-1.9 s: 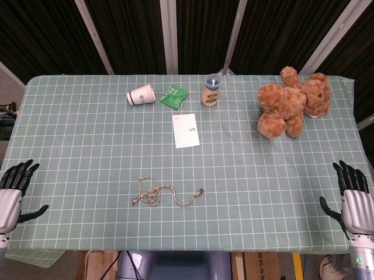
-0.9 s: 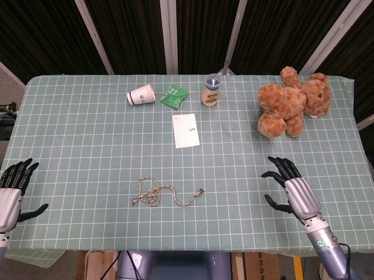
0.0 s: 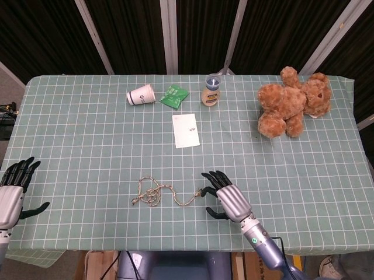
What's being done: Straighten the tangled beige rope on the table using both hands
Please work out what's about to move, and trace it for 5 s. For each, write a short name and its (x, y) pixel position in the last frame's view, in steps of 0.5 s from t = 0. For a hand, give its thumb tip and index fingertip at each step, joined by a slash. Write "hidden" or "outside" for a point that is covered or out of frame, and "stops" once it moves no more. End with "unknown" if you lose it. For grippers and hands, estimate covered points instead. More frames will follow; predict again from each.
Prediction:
beige rope: (160, 193) (160, 193) (160, 193) (160, 193) (160, 193) (161, 193) (162, 192) (165, 191) (166, 191) (168, 191) (169, 190)
left robot hand: (49, 203)/(40, 162) (49, 202)/(40, 162) (49, 202)/(40, 161) (50, 202)/(40, 161) (50, 201)/(40, 160) (51, 201)/(43, 159) (73, 197)/(75, 164) (108, 200)/(113, 182) (127, 202)/(130, 190) (138, 203)/(140, 194) (144, 203)/(146, 197)
right robot hand: (207, 208)/(202, 195) (195, 208)/(192, 198) (191, 205)/(190, 198) (191, 204)/(190, 200) (191, 205)/(190, 201) (194, 203)/(194, 200) (204, 193)/(204, 190) (209, 190)/(210, 187) (212, 190)/(212, 187) (213, 189)/(214, 186) (215, 189)/(215, 186)

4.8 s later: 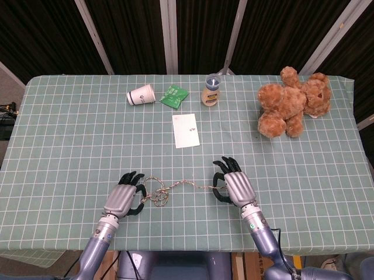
beige rope: (169, 190) (171, 190) (171, 190) (171, 190) (168, 188) (172, 178) (175, 179) (178, 177) (182, 174) (189, 176) (196, 180)
left robot hand: (143, 204)/(144, 196) (147, 203)/(148, 199) (144, 201)/(144, 198) (140, 198)/(141, 195) (131, 187)/(133, 184) (107, 173)/(108, 170) (85, 165)/(86, 162) (70, 163)/(72, 160) (64, 165)/(65, 163) (68, 172)/(69, 170) (79, 179)/(80, 177)
right robot hand: (214, 189)/(215, 186) (216, 188)/(216, 185) (217, 188)/(217, 185) (217, 188)/(218, 185) (223, 185)/(223, 183) (237, 180)/(237, 177) (256, 174)/(257, 172) (272, 172)/(273, 169) (289, 171)/(290, 169) (297, 175)/(299, 172) (300, 179)/(302, 177)

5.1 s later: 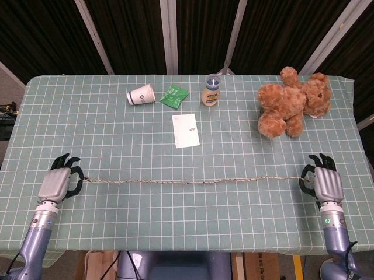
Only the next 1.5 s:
left robot hand: (81, 181)/(82, 178) (80, 187)/(80, 175) (73, 193)/(69, 162) (68, 195)/(60, 154)
right robot hand: (301, 180)/(302, 177) (303, 183)/(306, 163) (306, 184)/(313, 154) (306, 183)/(316, 150)

